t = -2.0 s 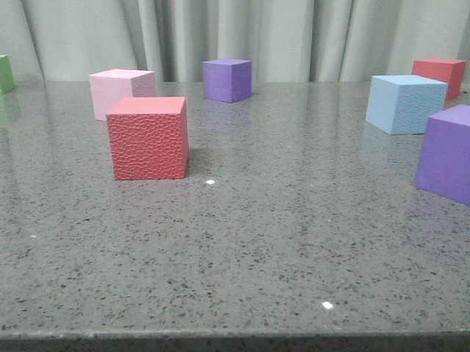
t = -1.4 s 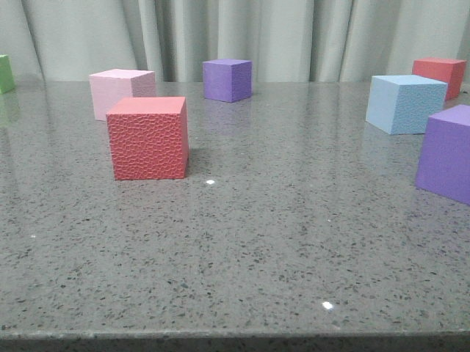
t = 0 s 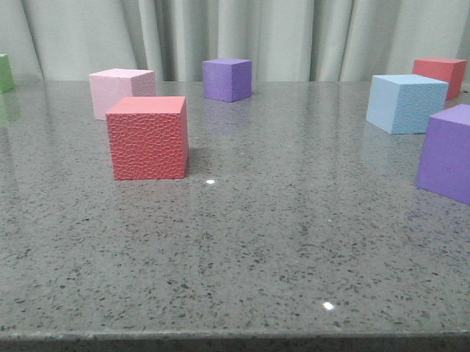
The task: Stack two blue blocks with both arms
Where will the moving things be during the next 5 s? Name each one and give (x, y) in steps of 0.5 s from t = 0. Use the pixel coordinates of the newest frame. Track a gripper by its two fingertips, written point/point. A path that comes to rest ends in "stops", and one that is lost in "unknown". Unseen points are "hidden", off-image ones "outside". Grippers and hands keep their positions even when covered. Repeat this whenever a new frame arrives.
textured light blue block: (406, 103) (406, 103) (406, 103) (406, 103) (406, 103) (406, 103) (405, 103) (379, 65) (292, 53) (247, 88) (238, 98)
robot's right gripper: outside outside outside outside (395, 45)/(446, 46) (378, 91)/(423, 92) (378, 92)/(417, 94) (350, 49)/(389, 54) (258, 29)/(299, 38) (223, 81)/(262, 90) (212, 79)/(252, 90)

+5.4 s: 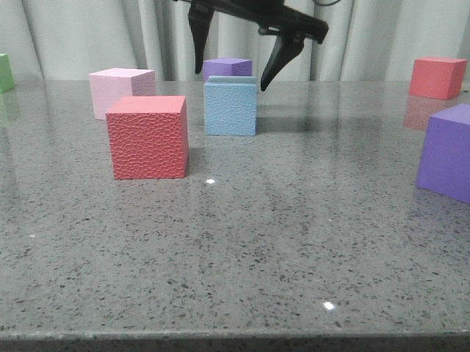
smooth light blue block: hidden hidden hidden hidden hidden hidden (38, 5) (144, 17) (218, 37) (225, 42) (228, 51)
robot's left gripper: outside outside outside outside outside outside outside outside (195, 3)/outside (199, 4)/outside (189, 4)/outside
robot's right gripper: (205, 69)/(251, 84) outside/(264, 6) outside outside outside outside outside outside outside outside outside

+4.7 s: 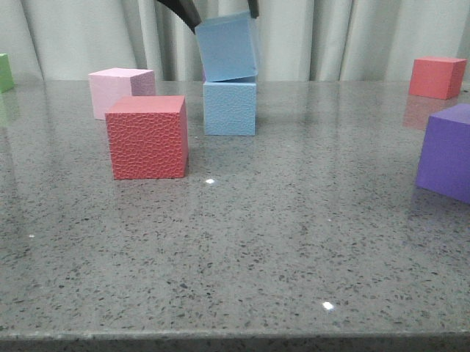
smooth light blue block: (228, 46) (230, 53) (234, 54) stops
robot's left gripper: (197, 5)/outside outside outside outside outside outside outside outside outside outside outside

